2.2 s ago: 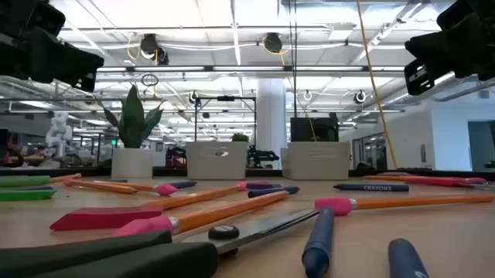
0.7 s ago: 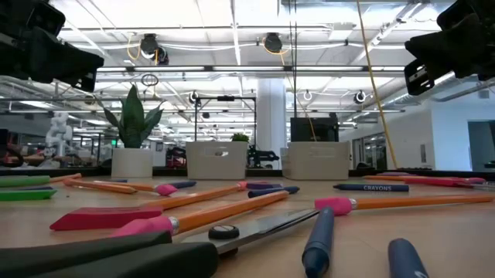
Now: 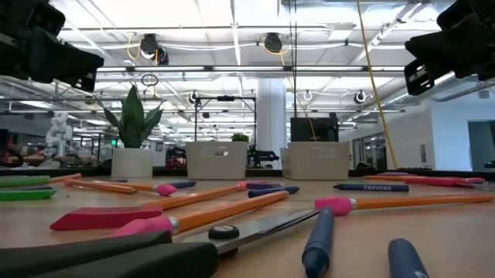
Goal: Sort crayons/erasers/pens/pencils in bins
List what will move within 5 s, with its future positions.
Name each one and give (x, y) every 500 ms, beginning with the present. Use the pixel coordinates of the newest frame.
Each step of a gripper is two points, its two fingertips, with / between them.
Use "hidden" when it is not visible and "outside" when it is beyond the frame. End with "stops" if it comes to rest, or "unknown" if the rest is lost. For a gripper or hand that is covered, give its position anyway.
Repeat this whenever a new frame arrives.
orange pencil with pink cap eraser: (405, 202) (405, 202) (405, 202) (405, 202) (405, 202) (405, 202) (403, 202) (391, 162) (369, 124) (337, 107) (306, 90)
robot's right gripper: (411, 49)/(408, 51) (396, 26)/(394, 27) (353, 50)/(351, 51) (348, 70)/(328, 78) (383, 128)/(338, 136) (380, 201)/(337, 191) (355, 218)/(347, 215) (356, 204)/(351, 203) (296, 68)/(294, 69) (273, 81)/(273, 81) (277, 87)/(278, 87)

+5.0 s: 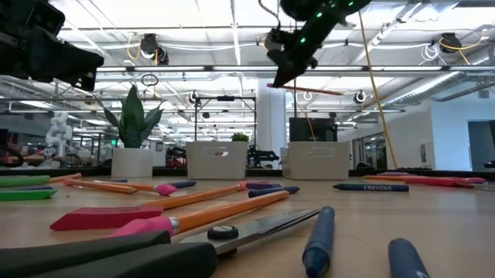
orange pencil with pink cap eraser: (306, 90) (312, 128) (317, 142) hidden hidden hidden hidden hidden hidden hidden hidden
orange pencil with pink cap eraser: (404, 178) (404, 178) (404, 178) (404, 178) (404, 178) (404, 178) (404, 178) (404, 178) (407, 178) (388, 156) (354, 132)
robot's right gripper: (277, 87)/(278, 87) (296, 138)/(297, 137) (294, 149)/(295, 149) (295, 142)/(301, 141) (350, 105)/(355, 103) (424, 153)/(432, 151) (422, 166)/(431, 164) (431, 182)/(440, 180) (435, 183)/(437, 183) (411, 168)/(413, 168) (364, 119)/(366, 120)

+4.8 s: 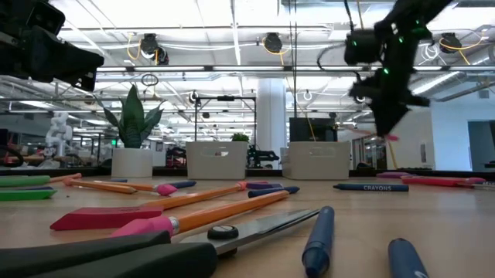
orange pencil with pink cap eraser: (368, 133) (333, 130) (324, 151) hidden hidden hidden hidden hidden hidden hidden hidden
orange pencil with pink cap eraser: (444, 179) (444, 179) (444, 179) (444, 179) (444, 179) (444, 179) (442, 179) (428, 174) (374, 152) (320, 130) hidden
robot's right gripper: (378, 134)/(379, 134) (350, 123)/(351, 123) (337, 143)/(341, 143) (369, 115)/(376, 113) (449, 159)/(458, 155) (455, 176)/(466, 174) (459, 180)/(463, 180) (449, 173)/(451, 173) (364, 120)/(365, 120) (337, 130)/(338, 130) (329, 138)/(333, 138)

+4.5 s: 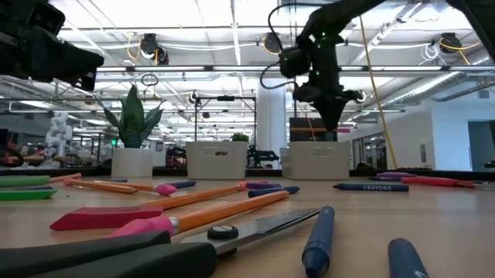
orange pencil with pink cap eraser: (203, 215) (203, 215) (203, 215) (203, 215) (203, 215) (203, 215) (203, 215) (213, 213) (253, 184) (301, 147) (330, 130)
robot's right gripper: (337, 130)/(338, 130) (329, 138)/(333, 138) (317, 101)/(323, 100) (330, 85)/(329, 91) (311, 117)/(291, 119) (241, 138)/(214, 138) (250, 227)/(226, 219) (270, 243)/(267, 242) (266, 74)/(265, 74) (319, 108)/(320, 108) (316, 143)/(317, 143)

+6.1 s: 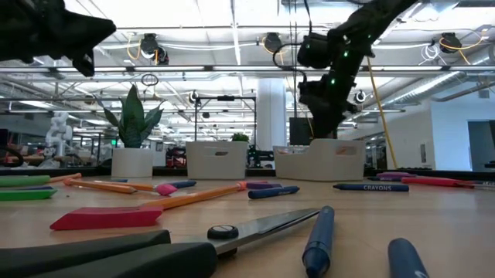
orange pencil with pink cap eraser: (136, 187) (136, 187) (136, 187) (136, 187) (136, 187) (136, 187) (137, 186) (136, 186) (130, 180) (178, 108) (226, 37)
orange pencil with pink eraser: (100, 186) (100, 186) (100, 186) (100, 186) (100, 186) (100, 186) (100, 186) (97, 186) (54, 181) stops
white plastic bin: (319, 161) (315, 161) (310, 161) stops
robot's left gripper: (117, 28)/(114, 25) (118, 34)/(116, 31) (141, 69)/(140, 67) (169, 88)/(164, 83) (162, 147)/(154, 146) (162, 180)/(151, 180) (165, 191)/(155, 193) (166, 191)/(161, 193) (178, 175)/(177, 176) (236, 14)/(235, 13) outside
robot's right gripper: (314, 136)/(319, 136) (347, 122)/(340, 124) (308, 146)/(305, 143) (296, 102)/(293, 100) (296, 89)/(290, 87) (300, 94)/(294, 93) (296, 90)/(291, 89) (301, 89)/(295, 88) (306, 80)/(301, 79) (281, 58)/(277, 60) outside/(245, 8)

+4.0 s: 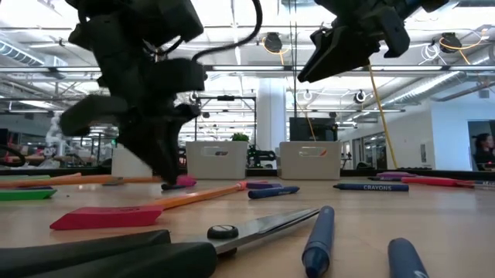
orange pencil with pink cap eraser: (130, 180) (178, 108) (226, 37) (227, 21) (224, 13) (232, 9) (247, 6) (265, 45) (280, 159) (281, 179) (280, 178)
robot's left gripper: (178, 175)/(177, 176) (236, 14)/(235, 13) outside outside outside outside outside outside outside (231, 63)/(232, 59) (229, 72)/(230, 68)
robot's right gripper: (306, 80)/(301, 79) (281, 58)/(277, 60) outside/(245, 8) outside outside/(239, 2) outside outside outside (241, 35)/(241, 35) (303, 145)/(299, 143) (308, 186)/(303, 184)

